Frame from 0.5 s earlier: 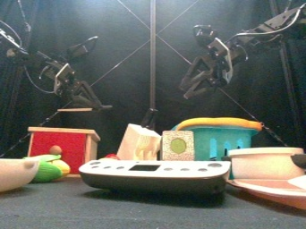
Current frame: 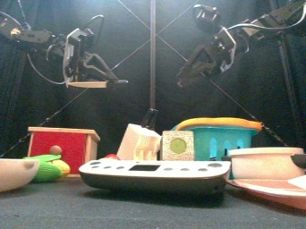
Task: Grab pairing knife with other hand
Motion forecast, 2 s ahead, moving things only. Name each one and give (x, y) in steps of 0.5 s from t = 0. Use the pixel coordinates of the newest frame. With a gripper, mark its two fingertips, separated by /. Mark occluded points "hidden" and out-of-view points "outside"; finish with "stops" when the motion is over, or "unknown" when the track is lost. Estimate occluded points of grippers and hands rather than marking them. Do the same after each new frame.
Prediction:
paring knife with cream blade and black handle: (98, 85) (111, 69) (120, 76) stops
left gripper: (118, 81)/(115, 87) (133, 68)/(130, 74) (143, 76)/(140, 83) (144, 77)/(141, 84) (145, 79)/(142, 86)
right gripper: (180, 86)/(178, 77) (166, 75)/(165, 70) (152, 81)/(150, 76) (148, 87)/(145, 81) (149, 89)/(145, 83)

